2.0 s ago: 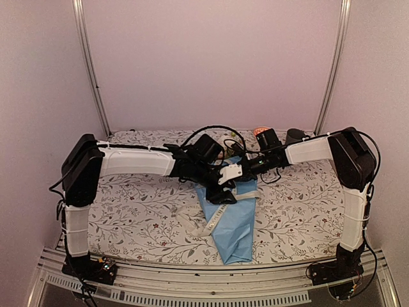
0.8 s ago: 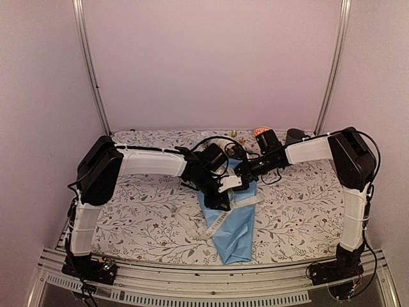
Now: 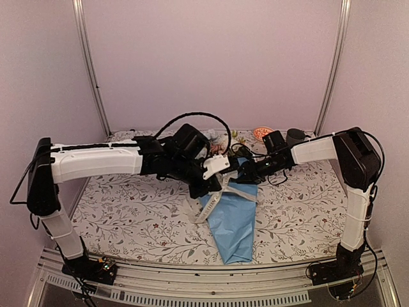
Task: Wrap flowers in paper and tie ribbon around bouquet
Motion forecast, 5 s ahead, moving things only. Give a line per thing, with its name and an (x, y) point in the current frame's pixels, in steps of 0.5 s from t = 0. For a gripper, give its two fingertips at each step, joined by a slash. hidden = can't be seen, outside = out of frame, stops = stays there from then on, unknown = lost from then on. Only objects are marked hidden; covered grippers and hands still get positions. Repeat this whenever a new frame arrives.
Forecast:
cream printed ribbon: (218, 198) (227, 200) (224, 195) (224, 195) (217, 199) (217, 199) (218, 198) (218, 198) (218, 197) (220, 193) (222, 191)
robot's left gripper: (220, 190)/(220, 190) (225, 193)/(225, 193) (215, 182)/(215, 183) (219, 187)/(219, 187) (223, 187)/(223, 187) (216, 177)/(224, 185) (185, 189)/(189, 194) (191, 207)/(194, 214) (199, 214)/(199, 214) (168, 183)/(168, 183) (111, 181)/(112, 181)
robot's right gripper: (233, 179)/(238, 181) (233, 179)/(239, 181) (235, 175)/(241, 178) (239, 170)/(243, 171) (231, 202)/(240, 203) (242, 208)/(242, 208) (242, 207)/(242, 207) (241, 208)/(241, 208) (241, 208)/(241, 208) (256, 194)/(256, 194) (322, 193)/(322, 193)

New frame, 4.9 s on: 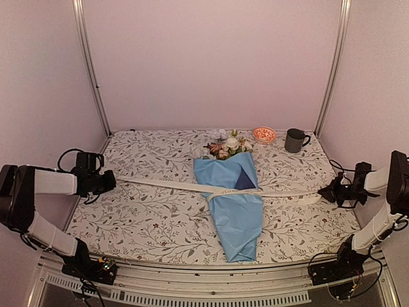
flower bouquet in blue paper: (231, 193) (229, 191) (224, 197) (223, 199) (222, 200) (222, 200) (222, 200) (223, 200) (224, 200) (228, 201) (228, 201)
cream printed ribbon: (224, 191) (214, 193) (205, 200) (210, 203) (238, 188) (238, 182) (229, 183) (215, 190) (211, 195) (217, 198) (218, 198)
robot's left gripper: (115, 182)/(115, 182) (76, 177)/(76, 177) (60, 184)/(60, 184) (77, 172)/(77, 172) (174, 164)/(181, 171) (236, 132)/(247, 157) (248, 146)/(248, 146) (246, 132)/(246, 132) (235, 124)/(243, 139) (175, 187)/(189, 197) (149, 202)/(167, 204)
robot's right gripper: (319, 191)/(319, 191) (341, 197)/(342, 197) (345, 204)/(345, 204) (335, 193)/(335, 193) (294, 112)/(294, 112) (251, 97)/(251, 97) (252, 98)/(251, 97) (234, 178)/(236, 174) (224, 169)/(224, 169) stops

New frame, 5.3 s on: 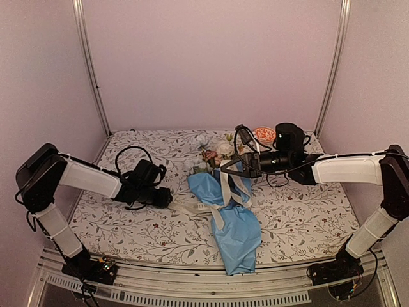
flower bouquet in blue paper: (228, 201) (218, 199) (224, 199) (229, 197) (230, 197) (231, 196) (239, 194) (240, 194) (218, 199) (213, 200) (211, 200)
cream printed ribbon: (219, 199) (214, 196) (210, 202) (205, 205) (205, 205) (206, 204) (219, 196) (224, 190) (201, 199) (200, 198) (204, 197)
robot's left gripper: (160, 197)/(171, 199) (148, 198)/(149, 198) (134, 197)/(134, 197) (129, 194)/(129, 194) (127, 197)/(127, 197) (130, 193)/(130, 193) (189, 162)/(189, 162) (166, 136)/(166, 136) (176, 155)/(176, 156) (176, 149)/(177, 149) (181, 141)/(181, 141)
robot's right gripper: (221, 170)/(221, 170) (235, 159)/(235, 159) (276, 195)/(276, 195) (287, 204)/(287, 204) (289, 204)/(289, 204) (290, 190)/(290, 190) (257, 159)/(257, 159) (270, 162)/(271, 163) (274, 166)/(279, 168) (187, 189)/(195, 182) (178, 189)/(185, 185)

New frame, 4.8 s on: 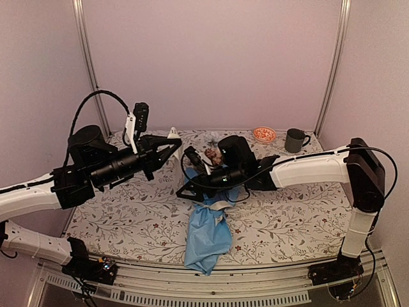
cream printed ribbon: (203, 197) (205, 196) (204, 195) (199, 196) (195, 200) (191, 203) (196, 199) (191, 198) (196, 201) (206, 205) (208, 205)
robot's left gripper: (181, 141)/(181, 141) (186, 142)/(186, 143) (184, 140)/(184, 140) (174, 145)/(174, 145) (171, 211)/(172, 211) (165, 173)/(165, 173) (160, 167)/(160, 167) (156, 161)/(156, 161) (169, 204)/(172, 210) (166, 215)/(173, 228) (178, 194)/(183, 205)
robot's right gripper: (178, 194)/(186, 188) (181, 185)/(190, 182) (183, 190)/(186, 186) (186, 184)/(186, 184) (191, 174)/(192, 173) (187, 185)/(191, 181) (182, 192)/(185, 185) (178, 192)/(179, 189) (185, 187)/(185, 187) stops

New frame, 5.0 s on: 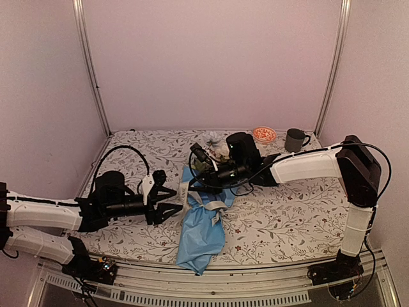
robot's left gripper: (176, 193)/(182, 207) (184, 183)/(187, 192) (179, 183)/(185, 199) (170, 174)/(175, 185) (178, 180)/(181, 191) (185, 183)/(187, 192) (189, 184)/(191, 195) (184, 180)/(187, 191) (188, 192)/(188, 192) (188, 185)/(188, 185) (196, 182)/(196, 182)
robot's right gripper: (187, 187)/(187, 187) (188, 188)/(188, 188) (188, 188)/(188, 188) (188, 188)/(188, 188) (188, 188)/(188, 188) (188, 188)/(188, 188) (189, 189)/(189, 189) (189, 190)/(189, 190) (190, 189)/(190, 188) (212, 175)/(220, 169) (230, 210)/(238, 204)

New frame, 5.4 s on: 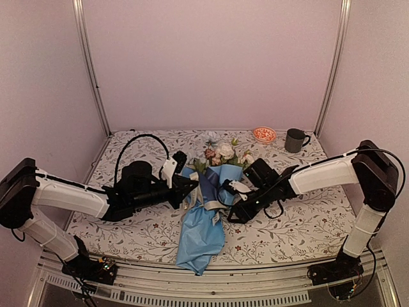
cream printed ribbon: (211, 202) (215, 200) (204, 187) (186, 172) (184, 189) (187, 204) (188, 203) (188, 203) (188, 203) stops
robot's left gripper: (198, 183)/(198, 183) (200, 186)/(200, 186) (206, 205)/(206, 205) (201, 212)/(202, 212) (203, 213)/(203, 213) (201, 207)/(201, 207) (198, 194)/(198, 194) (199, 195)/(199, 195) (198, 195)/(198, 195) (193, 189)/(202, 201) (140, 181)/(156, 179)
robot's right gripper: (229, 220)/(238, 212) (241, 221)/(241, 221) (212, 128)/(212, 128) (167, 125)/(167, 125) (137, 160)/(144, 156) (167, 145)/(182, 135) (196, 192)/(200, 185) (194, 193)/(195, 188) (195, 192)/(195, 192) (202, 187)/(202, 187) (204, 181)/(204, 181)

